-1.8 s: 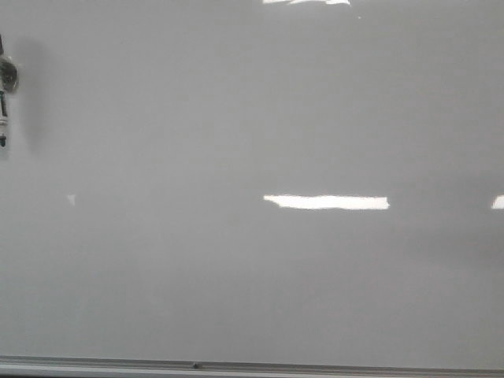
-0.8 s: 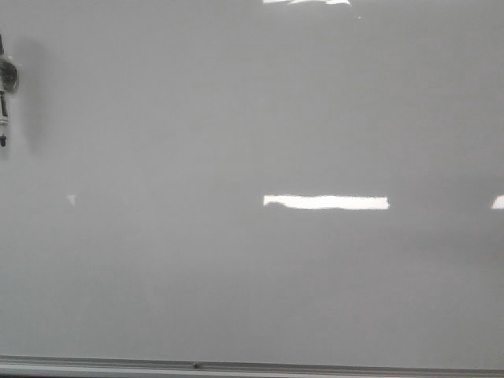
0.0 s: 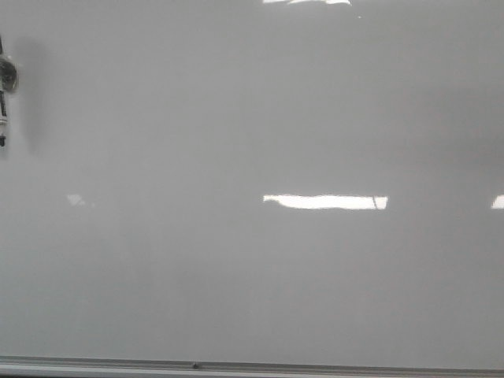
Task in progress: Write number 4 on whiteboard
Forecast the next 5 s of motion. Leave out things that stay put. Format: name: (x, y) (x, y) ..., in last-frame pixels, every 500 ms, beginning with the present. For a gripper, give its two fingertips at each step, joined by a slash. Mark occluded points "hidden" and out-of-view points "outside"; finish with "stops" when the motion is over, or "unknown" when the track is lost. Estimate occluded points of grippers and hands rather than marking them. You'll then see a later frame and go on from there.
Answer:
whiteboard marker with taped magnet: (4, 87) (4, 87) (4, 87) (4, 87) (4, 87) (4, 87) (4, 87) hidden hidden (69, 36) (209, 94)
left gripper: outside outside outside outside outside outside (16, 107)/(1, 104) (6, 81)/(0, 78) (2, 54)/(0, 50) (48, 67)/(53, 55) (171, 136)/(181, 121)

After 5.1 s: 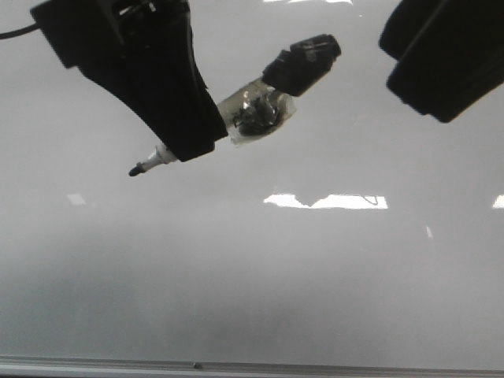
whiteboard marker with taped magnet: (239, 107) (245, 111) (249, 108) (284, 97) (361, 76) (417, 56) (401, 41) (376, 53) (340, 98) (331, 106) (356, 64)
left gripper: (197, 150)/(208, 135) (202, 154)/(213, 139) (207, 149)/(218, 134) (209, 146)/(220, 131) outside outside outside outside outside outside outside
right gripper: (408, 99)/(389, 50) (323, 120)/(305, 76) (310, 108)/(298, 77) (334, 90)/(324, 68) (408, 66)/(398, 48) (460, 46)/(451, 30) (441, 40)/(432, 21) (412, 57)/(404, 38) (370, 104)/(363, 88) (359, 112)/(352, 97) (387, 69)/(379, 52)

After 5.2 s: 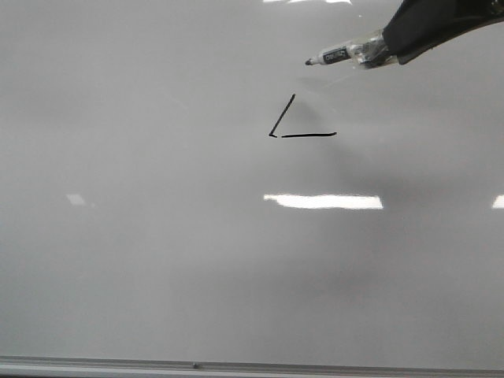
whiteboard marker with taped magnet: (365, 50) (361, 83) (363, 103) (380, 80) (377, 76) (377, 79) (325, 68) (254, 52) hidden hidden hidden
left gripper: outside outside outside (195, 32)/(205, 18) (329, 140)/(352, 107) (337, 151)/(354, 126) (284, 121)/(297, 100) (219, 98)/(228, 80) outside outside (2, 143)/(0, 135)
right gripper: (397, 54)/(389, 36) (396, 85)/(387, 68) (407, 103)/(396, 82) (450, 75)/(432, 42) (447, 73)/(428, 40) (446, 73)/(427, 40) (454, 77)/(433, 47) (467, 83)/(444, 56) (477, 87)/(454, 60) stops

